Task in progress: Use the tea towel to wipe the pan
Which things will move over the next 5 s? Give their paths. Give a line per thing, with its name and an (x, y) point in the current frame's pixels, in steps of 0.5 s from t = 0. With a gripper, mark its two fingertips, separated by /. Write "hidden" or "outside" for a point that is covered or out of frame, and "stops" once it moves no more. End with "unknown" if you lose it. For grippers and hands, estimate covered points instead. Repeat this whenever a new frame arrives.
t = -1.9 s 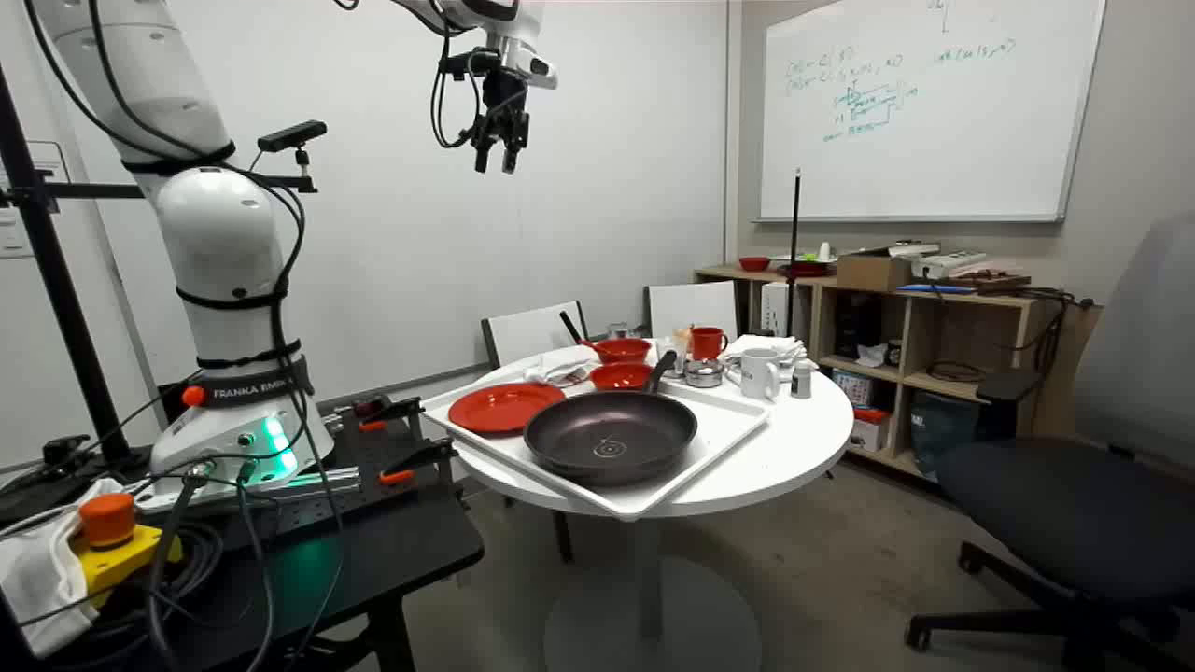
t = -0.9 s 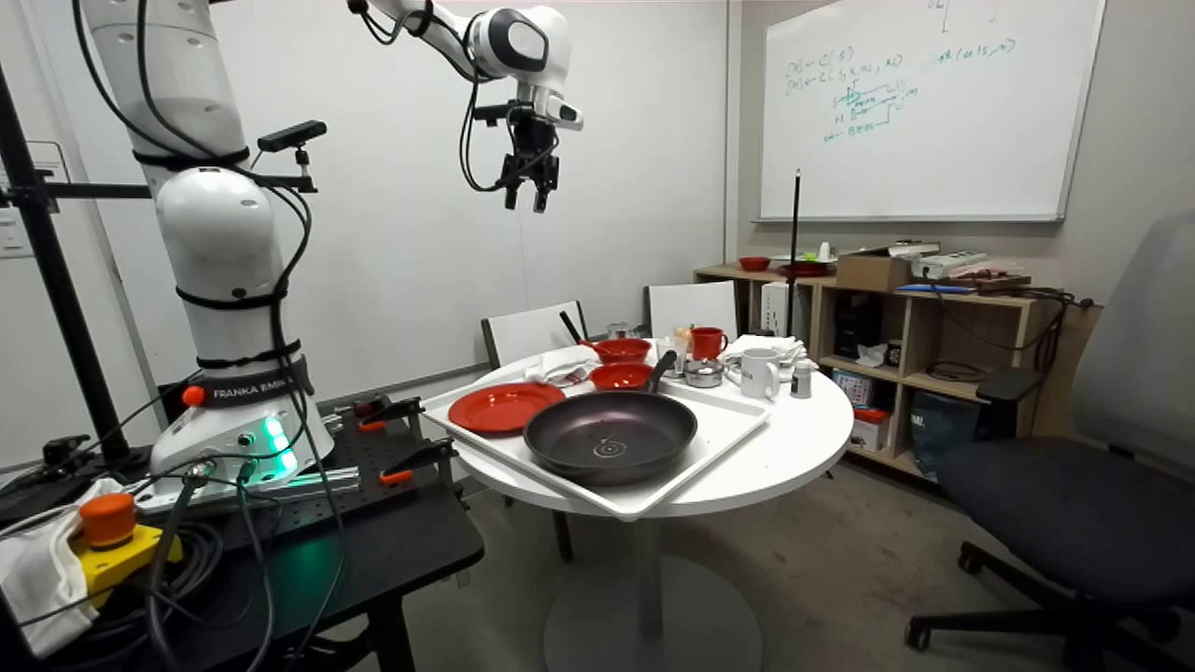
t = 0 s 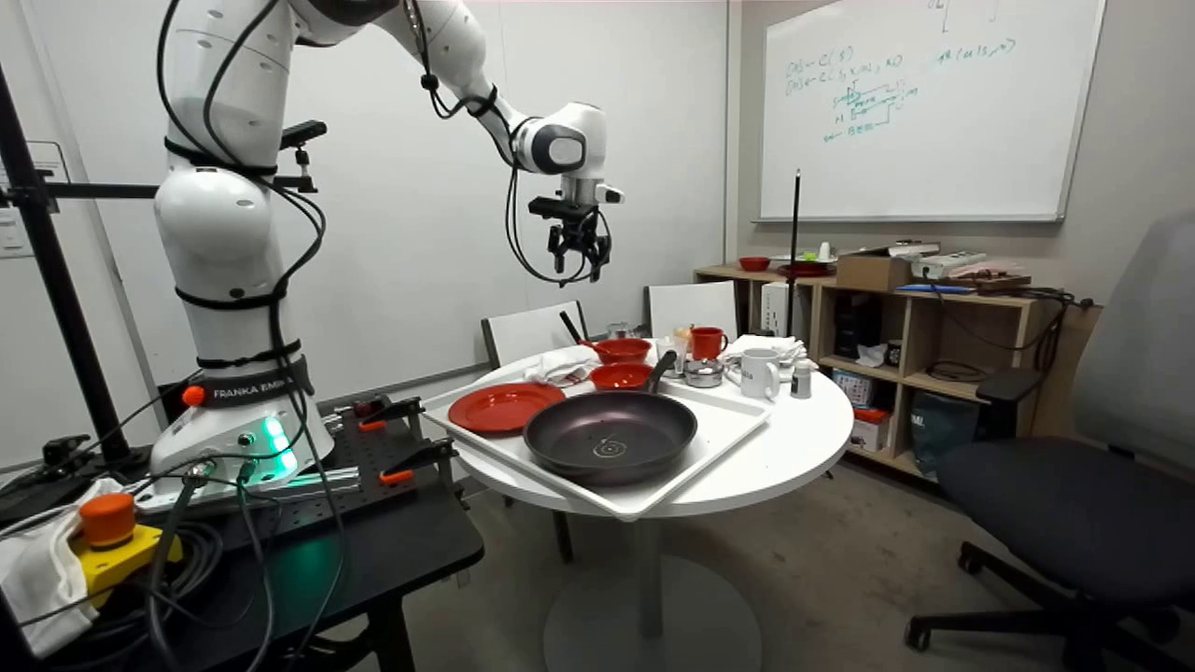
gripper: (593, 283)/(562, 275) (596, 314)/(567, 300) (598, 344)/(570, 329) (598, 357)/(567, 346) (587, 351)/(555, 343) (599, 354)/(567, 344) (605, 352)/(572, 342) (595, 351)/(564, 340) (597, 356)/(565, 345) (595, 375)/(564, 363) (595, 377)/(564, 366)

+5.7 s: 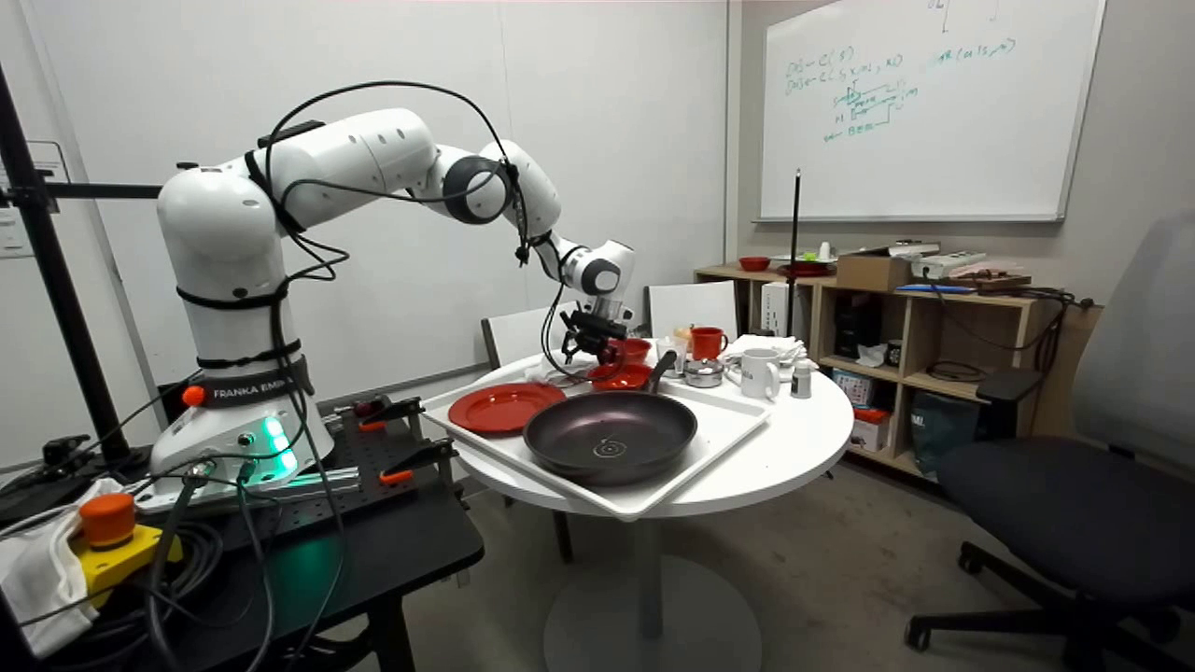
white tea towel with red stripes: (560, 368) (559, 369) (555, 369) (550, 366) (553, 360) (568, 351) (582, 342) (586, 351) (587, 369) (588, 376) (601, 394)
gripper: (595, 381)/(568, 372) (585, 379)/(575, 377) (581, 373)/(578, 372) (568, 358)/(565, 358) (561, 335)/(558, 335) (572, 306)/(569, 306) (594, 307)/(591, 307) (597, 338)/(594, 336) (600, 356)/(598, 354) (599, 356)/(597, 354) (613, 375)/(611, 373)

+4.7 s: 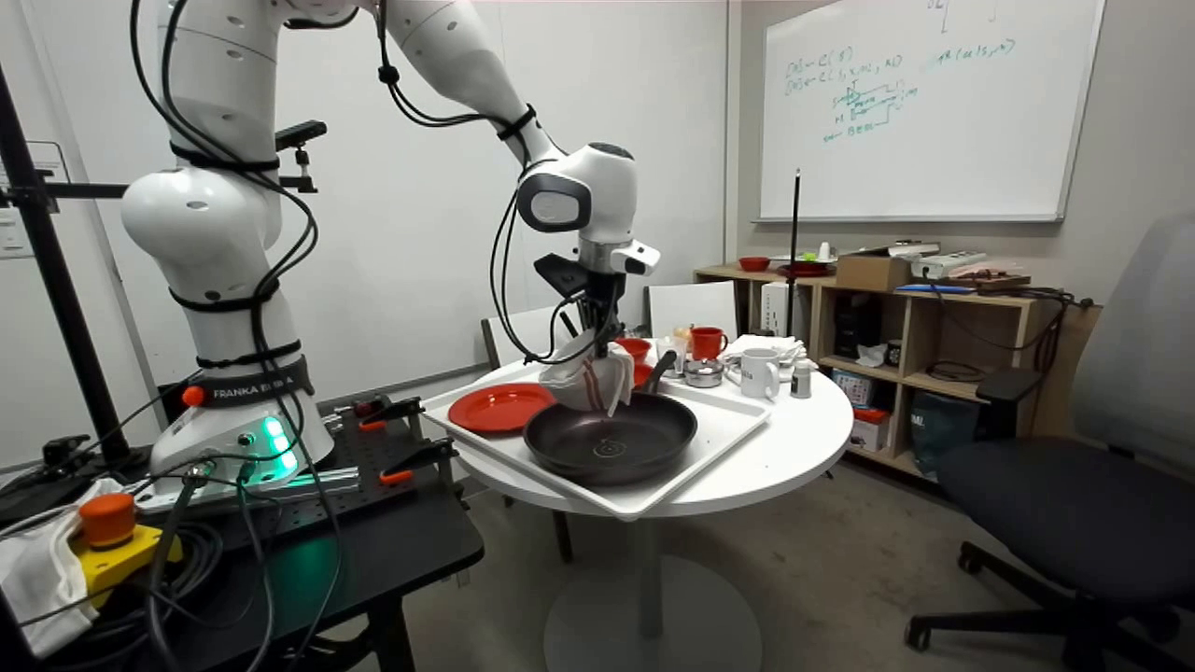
white tea towel with red stripes: (588, 377) (608, 402) (625, 424) (633, 435) (634, 439) (633, 434) (605, 432) (577, 429) (571, 428) (625, 429) (665, 425)
gripper: (601, 359)/(599, 357) (620, 386)/(619, 383) (646, 419)/(644, 416) (649, 433)/(647, 431) (652, 441)/(649, 440) (671, 444)/(669, 443) (652, 436)/(650, 435) (609, 435)/(606, 433) (581, 441)/(578, 439) (649, 431)/(646, 429) (700, 417)/(697, 415)

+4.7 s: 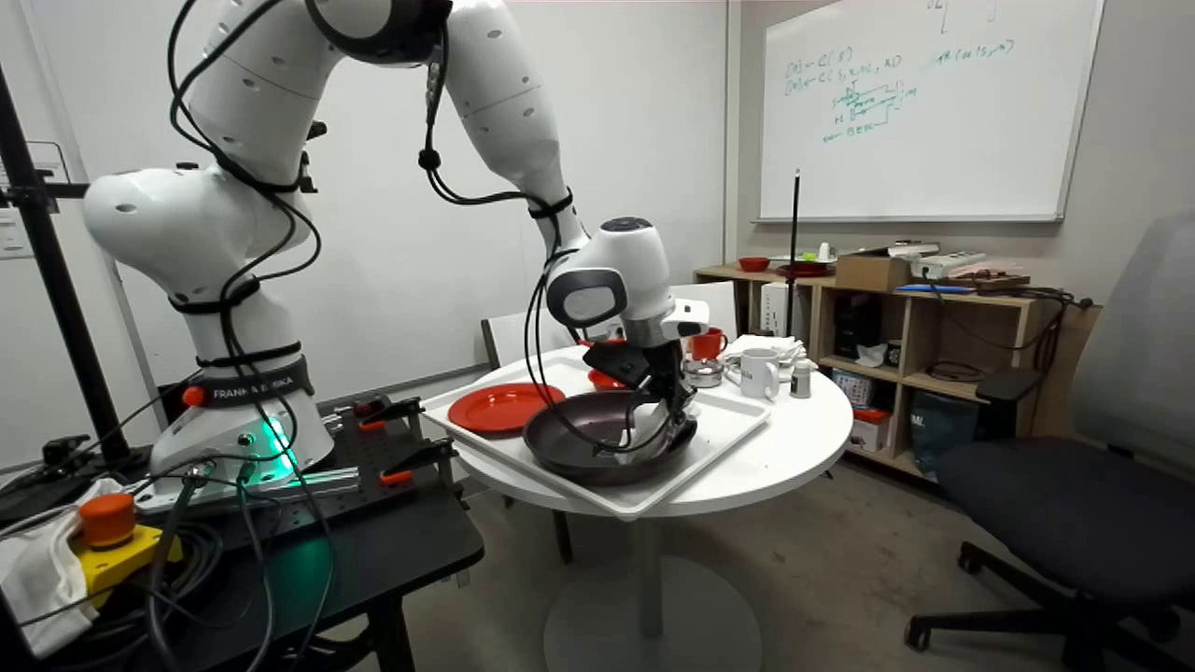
white tea towel with red stripes: (657, 429) (668, 422) (677, 415) (682, 408) (663, 417) (646, 424) (635, 427) (627, 432) (624, 434) (621, 431) (613, 427)
gripper: (677, 424)/(674, 422) (697, 416)/(694, 415) (703, 400)/(699, 400) (697, 398)/(693, 397) (657, 426)/(654, 425) (656, 428)/(653, 427) (647, 426)/(644, 425) (633, 438)/(630, 437) stops

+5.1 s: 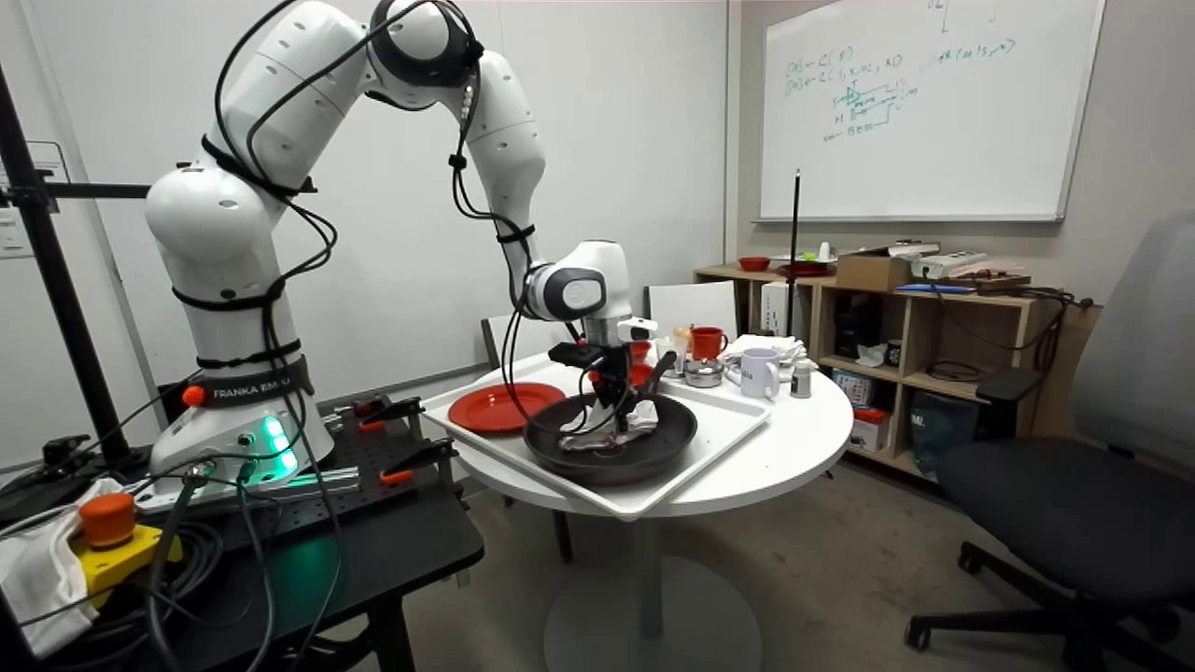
white tea towel with red stripes: (611, 426) (596, 422) (571, 422) (562, 426) (564, 424) (568, 419) (571, 416) (592, 415) (624, 420) (658, 425) (693, 405)
gripper: (623, 433)/(620, 432) (607, 433)/(604, 432) (580, 441)/(577, 440) (566, 449)/(563, 448) (567, 445)/(565, 444) (580, 434)/(577, 433) (580, 435)/(578, 434) (610, 418)/(607, 417) (644, 417)/(642, 416) (687, 425)/(685, 424) (727, 414)/(724, 413)

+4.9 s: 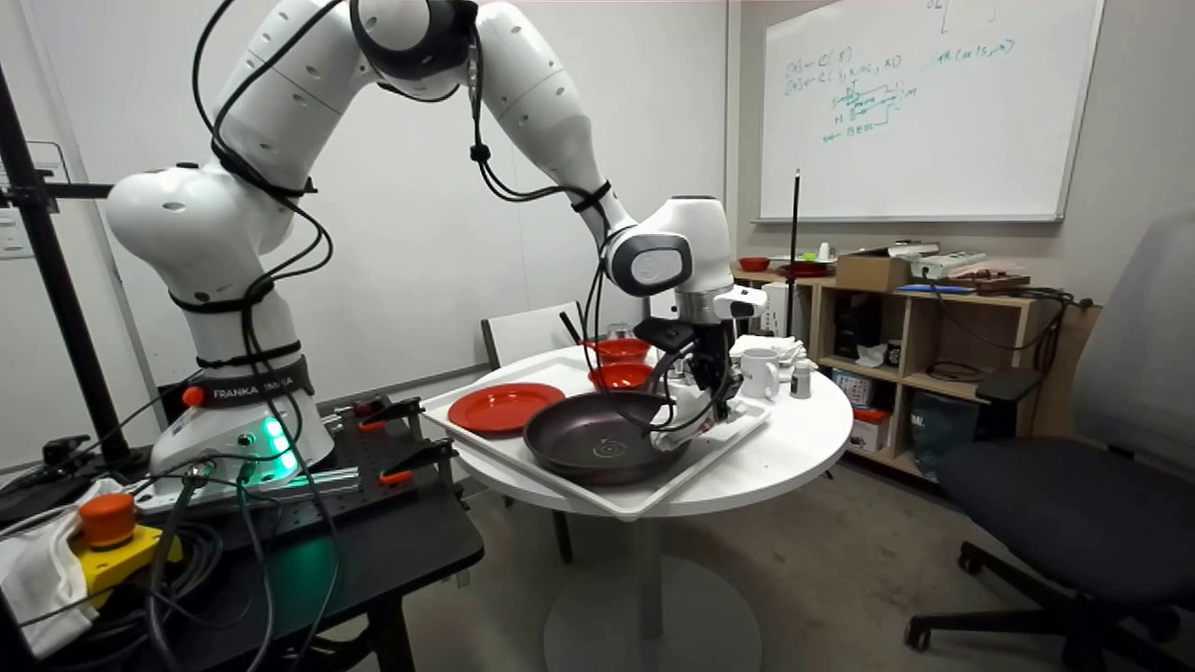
white tea towel with red stripes: (691, 411) (705, 369) (659, 312) (610, 305) (571, 323) (556, 337) (553, 340) (547, 344) (547, 345) (556, 353) (555, 358)
gripper: (722, 419)/(719, 417) (719, 356)/(716, 354) (664, 297)/(661, 295) (614, 294)/(611, 292) (577, 308)/(575, 306) (558, 323)/(556, 322) (558, 323)/(555, 322) (552, 329)/(550, 327) (553, 330)/(550, 329) (562, 340)/(560, 338) (558, 347)/(556, 346)

